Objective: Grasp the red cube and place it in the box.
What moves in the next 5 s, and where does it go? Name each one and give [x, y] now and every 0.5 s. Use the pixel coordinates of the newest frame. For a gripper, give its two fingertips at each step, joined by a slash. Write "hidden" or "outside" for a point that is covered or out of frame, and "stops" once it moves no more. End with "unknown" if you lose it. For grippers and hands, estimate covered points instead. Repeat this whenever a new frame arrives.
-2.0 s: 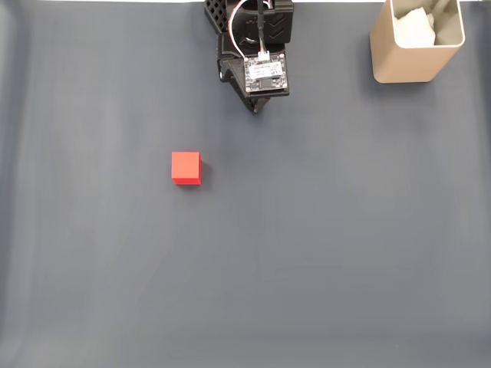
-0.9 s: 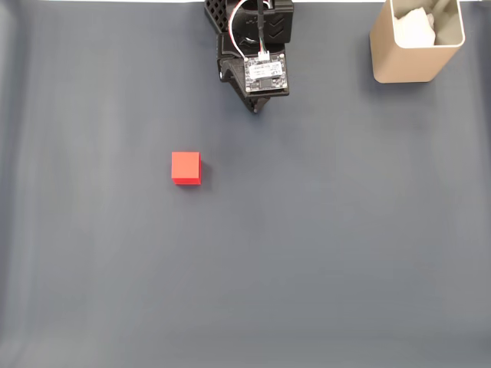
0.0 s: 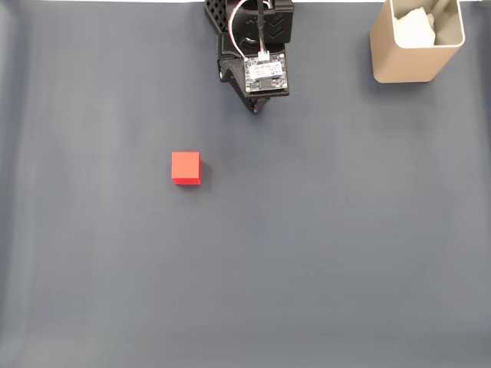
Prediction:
black robot gripper: [254, 112]/[257, 112] [254, 112]/[257, 112] [254, 112]/[257, 112] [254, 112]/[257, 112] [254, 112]/[257, 112] [253, 111]/[256, 111] [246, 130]/[251, 130] [255, 139]/[261, 140] [256, 139]/[263, 140] [209, 140]/[216, 142] [181, 132]/[188, 134]

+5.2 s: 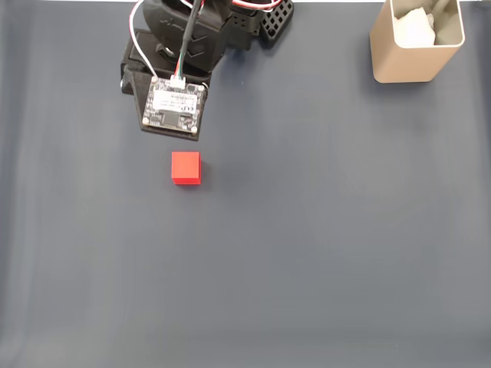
black robot gripper: [170, 129]/[177, 130] [163, 134]/[220, 140] [164, 147]/[228, 154] [166, 160]/[237, 168] [167, 170]/[241, 180] [166, 172]/[239, 181] [169, 165]/[242, 174] [170, 166]/[243, 176] [172, 169]/[244, 178] [175, 170]/[247, 179] [175, 170]/[239, 180]

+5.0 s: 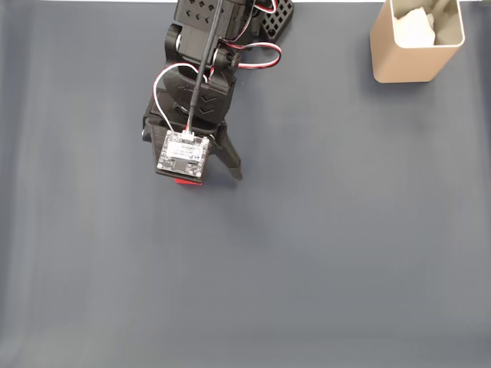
red cube: [189, 168] [190, 168] [190, 168] hidden [253, 141] [306, 124] [349, 99] [380, 77] [398, 55] [410, 32] [422, 15]
black robot gripper: [175, 170]/[239, 180] [176, 170]/[218, 177] [180, 168]/[210, 173] [195, 160]/[226, 164] [237, 148]/[270, 145] [288, 136]/[326, 121] [335, 115]/[369, 90] [371, 93]/[395, 65] [393, 71]/[409, 43] [410, 47]/[416, 20] [424, 30]/[424, 6]

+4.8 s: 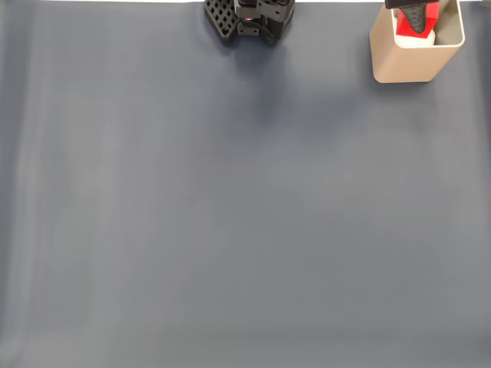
red cube: [417, 18] [428, 11] [438, 4] [442, 0] [443, 0] [445, 0] [419, 29] [413, 38] [411, 41] stops
black robot gripper: [420, 33]/[420, 7] [431, 25]/[428, 4] [443, 16]/[436, 1] [447, 9]/[439, 0] [448, 8]/[440, 0] [450, 5]/[442, 0] [455, 5]/[428, 0] [457, 12]/[428, 0] [458, 22]/[432, 0] [453, 35]/[433, 2] [429, 66]/[422, 39]

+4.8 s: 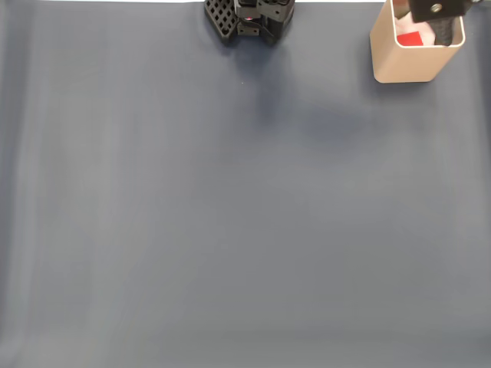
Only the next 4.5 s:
black robot gripper: [446, 45]/[433, 4] [404, 97]/[406, 92] [360, 138]/[365, 135] [314, 174]/[321, 173] [267, 184]/[274, 185] [248, 172]/[254, 173] [247, 164]/[254, 165] [247, 156]/[253, 157] [249, 128]/[254, 128] [252, 112]/[255, 112]

